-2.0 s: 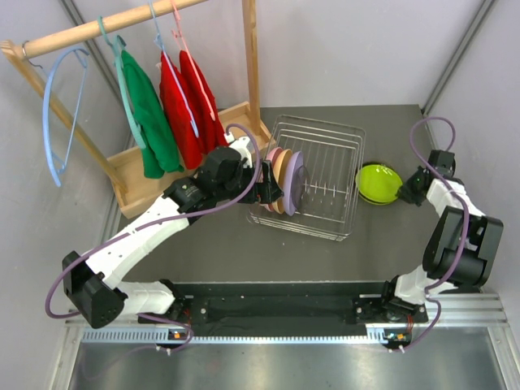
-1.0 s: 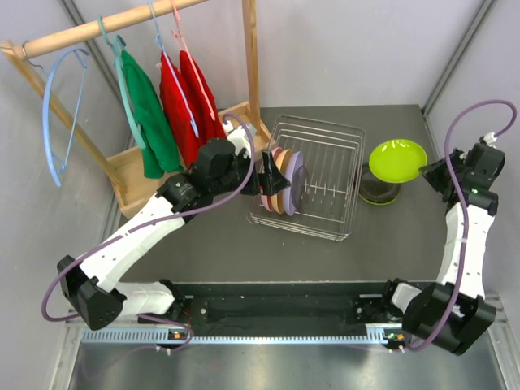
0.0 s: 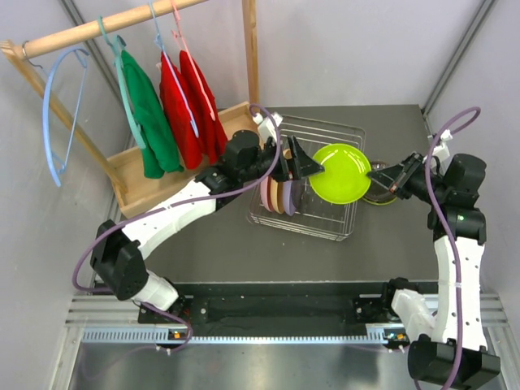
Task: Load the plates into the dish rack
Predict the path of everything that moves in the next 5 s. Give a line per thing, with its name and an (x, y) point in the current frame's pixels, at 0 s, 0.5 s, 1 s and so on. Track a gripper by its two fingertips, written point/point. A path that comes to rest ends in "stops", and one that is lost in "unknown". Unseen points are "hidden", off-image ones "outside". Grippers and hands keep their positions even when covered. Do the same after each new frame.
lime green plate: (340, 173) (338, 175) (332, 178) (320, 176) (314, 174) (309, 180) (308, 183) (310, 192) stops
robot's left gripper: (305, 171)/(323, 168) (320, 171)/(322, 171) (316, 173)/(317, 173) (303, 172)/(304, 172) (303, 168)/(304, 168) (296, 173)/(297, 173) (299, 176)/(300, 176) (303, 181)/(309, 183) (298, 172)/(324, 179) (275, 169)/(304, 175) (264, 176)/(291, 180)
robot's right gripper: (369, 173)/(369, 173) (366, 174)/(366, 175) (363, 178)/(375, 186) (375, 180)/(394, 192) (382, 182)/(402, 196) (382, 182)/(402, 196) (382, 182)/(403, 196) (389, 184)/(409, 200) (396, 184)/(413, 204) (402, 175)/(413, 188) (398, 174)/(409, 183)

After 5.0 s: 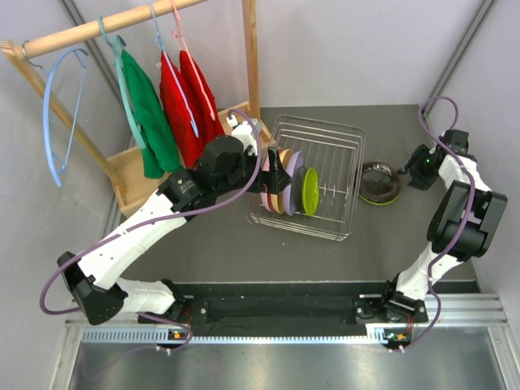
clear smoky plate: (379, 181) (379, 181) (381, 181) (389, 174) (370, 174) (346, 178) (336, 185) (332, 187) (328, 184) (318, 182) (315, 180)
robot's left gripper: (264, 176)/(291, 180) (264, 178)/(291, 181) (264, 179)/(291, 182) (265, 179)/(291, 182) (269, 175)/(295, 177) (286, 175)/(310, 174) (306, 184)/(327, 183) (318, 184)/(323, 183) (320, 176)/(323, 176) (300, 176)/(304, 176) (298, 176)/(302, 177)
robot's right gripper: (397, 174)/(408, 184) (392, 183)/(402, 190) (400, 191)/(401, 192) (408, 187)/(408, 187) (408, 173)/(408, 173) (367, 188)/(367, 188) (357, 193)/(357, 193) (353, 194)/(353, 194) (355, 192)/(370, 199) (376, 189)/(397, 200) (382, 188)/(402, 202)

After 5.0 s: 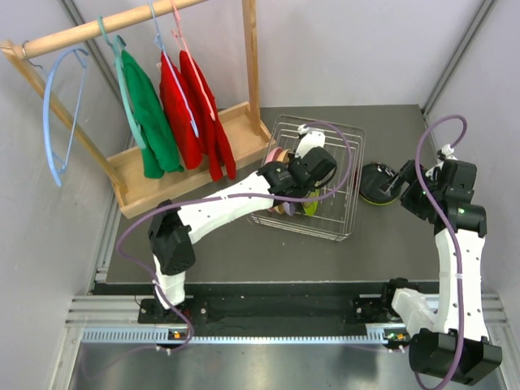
clear smoky plate: (315, 180) (317, 185) (320, 190) (321, 193) stops
black plate: (378, 183) (378, 183) (378, 183) (378, 183) (378, 183) (378, 183) (378, 183) (379, 183) (386, 187) (395, 183) (391, 172)
robot's left gripper: (298, 176)/(302, 177) (304, 176)/(307, 177) (308, 182)/(311, 183) (307, 180)/(318, 183) (283, 163)/(314, 168) (266, 176)/(297, 181) (265, 181)/(296, 185) (266, 182)/(297, 186) (266, 183)/(296, 187) (269, 185)/(298, 188) (272, 183)/(302, 187)
robot's right gripper: (382, 188)/(402, 202) (379, 190)/(400, 204) (378, 193)/(399, 207) (382, 190)/(400, 207) (390, 191)/(405, 209) (393, 188)/(405, 200) (393, 193)/(401, 202) (396, 197)/(397, 198) (407, 202)/(408, 202) (415, 194)/(415, 195) (414, 183)/(414, 183)

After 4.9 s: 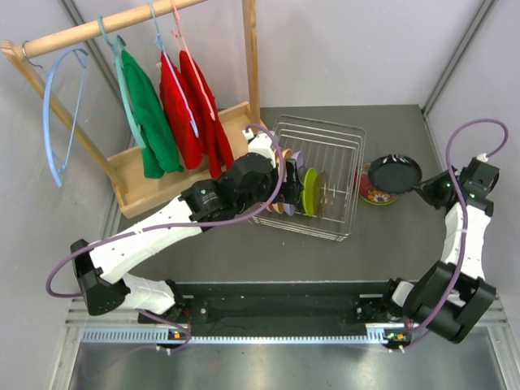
black plate: (395, 174) (381, 166) (356, 172) (335, 184) (332, 184) (328, 185) (318, 188) (318, 184) (320, 182) (323, 183) (326, 186)
robot's left gripper: (272, 183)/(302, 187) (276, 180)/(305, 181) (284, 179)/(312, 180) (301, 177)/(326, 175) (318, 179)/(329, 177) (321, 180)/(323, 179) (308, 182)/(310, 182) (308, 177)/(311, 177) (311, 173)/(314, 174) (313, 176)/(316, 177) (317, 175)/(320, 176)
robot's right gripper: (415, 186)/(416, 187) (405, 178)/(406, 179) (381, 179)/(382, 180) (360, 190)/(361, 190) (357, 189)/(357, 190) (355, 190)/(358, 193) (358, 193)/(370, 204) (371, 193)/(393, 208) (381, 194)/(402, 212) stops

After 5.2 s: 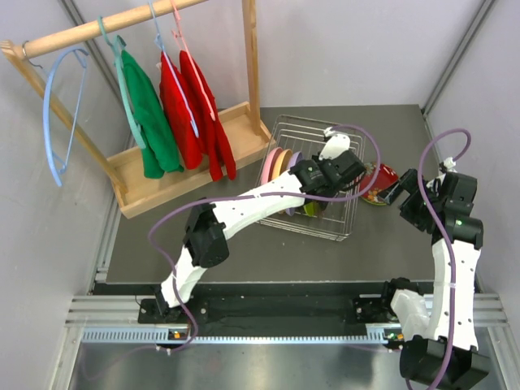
robot's left gripper: (317, 178)/(320, 179) (320, 183)/(322, 183) (319, 188)/(324, 189) (309, 176)/(332, 182) (275, 178)/(303, 181) (262, 184)/(290, 185) (262, 184)/(290, 184) (263, 185)/(290, 185) stops
robot's right gripper: (380, 194)/(401, 212) (381, 197)/(404, 214) (379, 201)/(401, 219) (382, 198)/(401, 219) (384, 194)/(399, 214) (385, 189)/(398, 207) (384, 192)/(399, 211) (390, 198)/(396, 207) (393, 201)/(396, 205) (398, 204)/(398, 204) (396, 193)/(411, 209)

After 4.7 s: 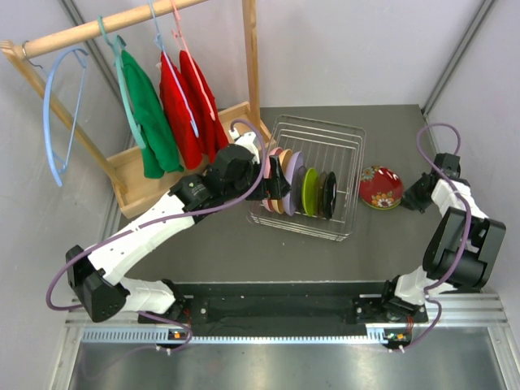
red floral plate: (380, 187) (380, 187) (376, 182) (383, 187) (380, 194) (381, 190) (380, 188) (381, 191) (381, 193) (383, 196) (391, 200)
robot's right gripper: (402, 204)/(402, 204) (393, 184)/(408, 201) (395, 185)/(399, 188) (405, 199)/(405, 199) (399, 209)/(399, 210) (392, 204)/(398, 211) (395, 203)/(396, 204) (401, 203)/(401, 203) (401, 209)/(401, 209) (405, 204)/(405, 204) (412, 213)/(412, 213)

